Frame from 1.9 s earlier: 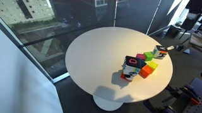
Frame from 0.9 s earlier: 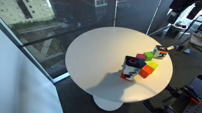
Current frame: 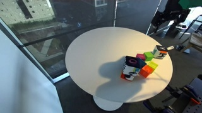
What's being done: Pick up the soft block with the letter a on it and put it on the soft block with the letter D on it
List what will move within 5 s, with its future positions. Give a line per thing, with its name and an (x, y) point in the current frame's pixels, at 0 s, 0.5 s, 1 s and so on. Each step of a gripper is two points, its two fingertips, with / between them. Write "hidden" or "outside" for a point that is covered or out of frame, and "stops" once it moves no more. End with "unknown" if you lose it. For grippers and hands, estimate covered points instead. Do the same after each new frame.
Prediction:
gripper: (171, 30)/(155, 32) (166, 31)/(152, 32) (167, 29)/(153, 31) (166, 29)/(153, 31) (168, 34)/(154, 35) (172, 38)/(158, 39) (172, 44)/(159, 44) (173, 45)/(160, 45) (173, 46)/(159, 46) (170, 47)/(157, 45) (166, 48)/(155, 46)

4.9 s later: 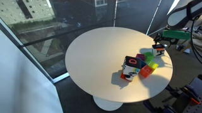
soft block with letter A: (158, 51) (159, 51) (157, 50) (155, 47) (154, 42) (156, 41) (156, 39) (152, 39) (147, 40) (145, 42) (144, 43)
gripper: (167, 47)/(156, 45) (163, 48)/(157, 47) (160, 48)/(159, 48) (158, 45)/(157, 45) (157, 39)/(157, 39) (160, 38)/(160, 37) (160, 36)/(159, 36) (155, 34)/(154, 34) (150, 33)/(149, 33) (147, 35)/(146, 35) (147, 35)/(146, 35)

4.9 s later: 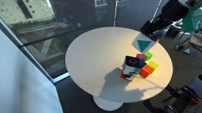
soft block with letter A: (145, 43) (144, 44) (144, 45) (143, 47) (140, 53) (139, 57) (137, 58) (137, 57) (138, 56) stops
gripper: (147, 35)/(146, 35) (147, 35)/(146, 36) (145, 37)/(145, 37) (144, 38)/(144, 38) (142, 42)/(141, 43) (140, 46)/(139, 47) (143, 44)/(137, 48) (147, 41)/(136, 48) (150, 38)/(139, 45) (158, 35)/(146, 41) (170, 34)/(158, 40)

